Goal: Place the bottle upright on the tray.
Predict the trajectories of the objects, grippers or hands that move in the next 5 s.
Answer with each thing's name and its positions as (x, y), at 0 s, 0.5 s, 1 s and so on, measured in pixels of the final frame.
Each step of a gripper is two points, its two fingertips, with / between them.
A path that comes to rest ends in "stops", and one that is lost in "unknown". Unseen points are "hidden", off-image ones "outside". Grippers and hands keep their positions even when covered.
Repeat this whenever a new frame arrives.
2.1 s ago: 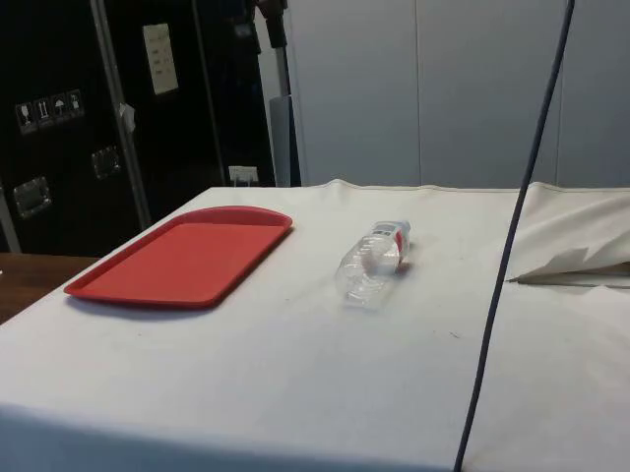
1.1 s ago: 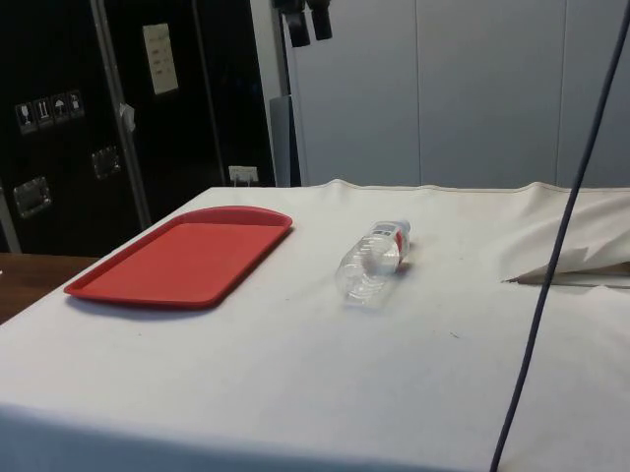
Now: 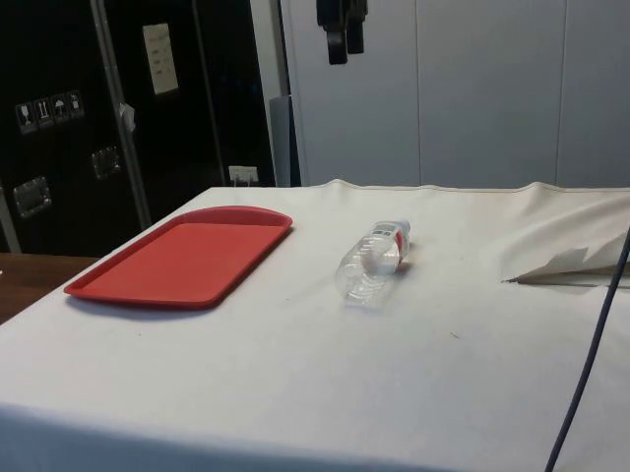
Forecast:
black two-finger gripper: (338, 63)/(355, 52) (351, 99)/(368, 85) (359, 138)/(375, 120) (366, 172)/(382, 152) (372, 198)/(387, 176) (379, 204)/(394, 182) (380, 212)/(398, 190) (377, 212)/(401, 191) (374, 211)/(403, 191) (372, 211)/(406, 192) (370, 211)/(409, 193)

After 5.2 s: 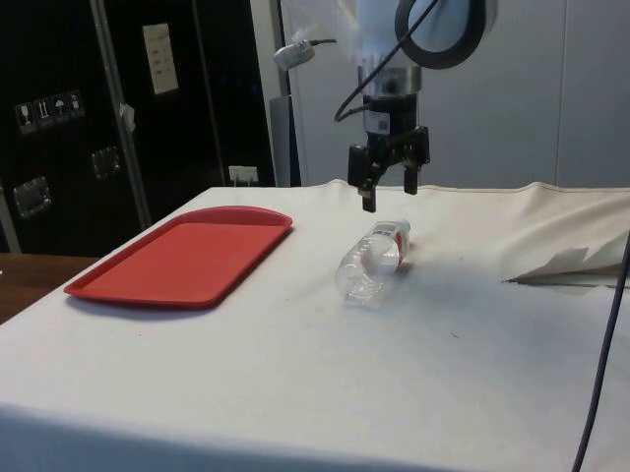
black two-finger gripper: (369, 210)/(411, 194) (368, 210)/(413, 194) (366, 209)/(416, 195) (365, 208)/(418, 196) (364, 208)/(420, 197) (364, 207)/(421, 198) (363, 206)/(422, 199) (363, 205)/(424, 200) stops

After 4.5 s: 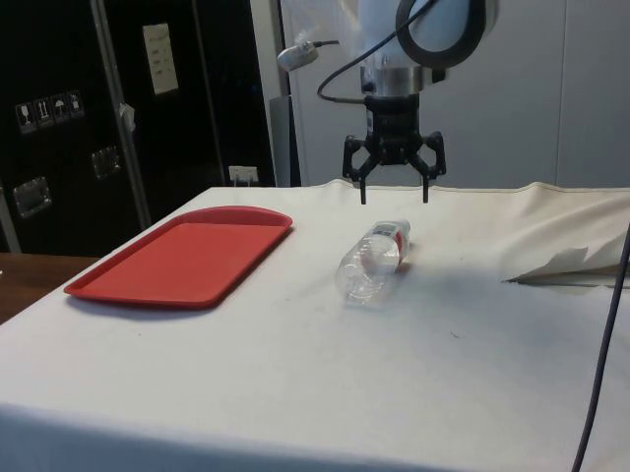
black two-finger gripper: (363, 204)/(425, 203) (364, 203)/(425, 204) (365, 205)/(425, 208) (366, 208)/(425, 212) (367, 210)/(425, 216) (369, 211)/(426, 217) (370, 212)/(427, 218) (364, 214)/(422, 220) (362, 216)/(420, 222) (360, 218)/(418, 224) (358, 220)/(416, 226)

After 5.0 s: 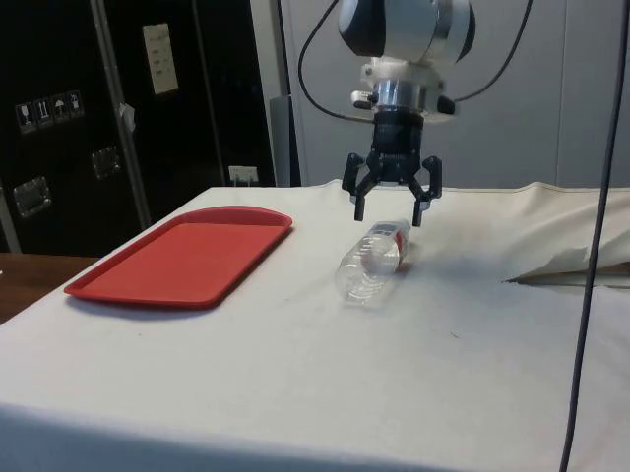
clear plastic bottle: (375, 259) (375, 259) (375, 259) (375, 259) (374, 257) (371, 252) (369, 237) (366, 215) (361, 193) (355, 173) (334, 159)
black two-finger gripper: (358, 220)/(416, 226) (356, 227)/(414, 233) (356, 232)/(413, 239) (356, 238)/(412, 245) (365, 243)/(400, 250) (370, 241)/(392, 247) (368, 227)/(389, 233) (365, 206)/(386, 212) (360, 185)/(382, 190) (356, 164)/(378, 170) (336, 148)/(357, 154)

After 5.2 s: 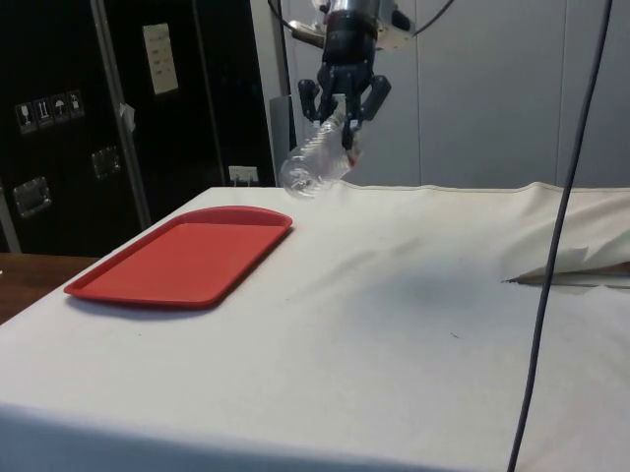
clear plastic bottle: (324, 153) (302, 144) (284, 136) (270, 132) (264, 132) (259, 132) (256, 136) (252, 139) (248, 140) (246, 137) (244, 132)
black two-finger gripper: (327, 143)/(348, 148) (305, 130)/(326, 136) (287, 121)/(307, 126) (273, 115)/(292, 120) (266, 114)/(285, 119) (259, 114)/(279, 118) (253, 117)/(272, 121) (247, 120)/(265, 124) (242, 122)/(260, 126) (239, 121)/(257, 125) (236, 118)/(254, 122)

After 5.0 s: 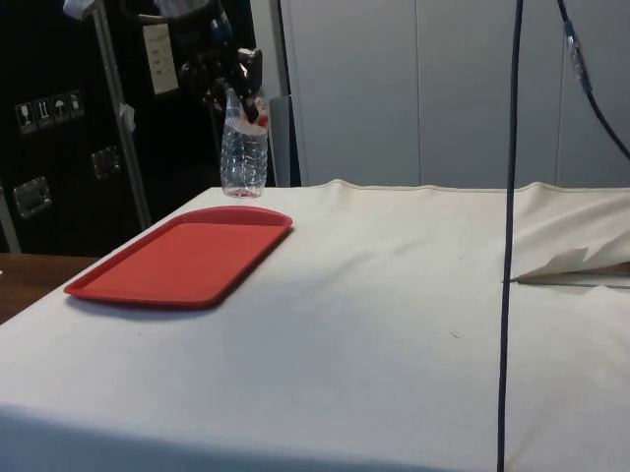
clear plastic bottle: (244, 132) (239, 126) (221, 124) (211, 129) (203, 136) (197, 141) (196, 154) (196, 164) (200, 172) (206, 184) (209, 189)
black two-finger gripper: (236, 118)/(254, 122) (229, 115)/(246, 118) (211, 116)/(228, 119) (202, 121)/(218, 124) (194, 128)/(210, 131) (188, 134)/(204, 137) (187, 147)/(202, 150) (188, 157)/(203, 160) (191, 166)/(207, 169) (197, 178)/(213, 181) (200, 183)/(216, 187)

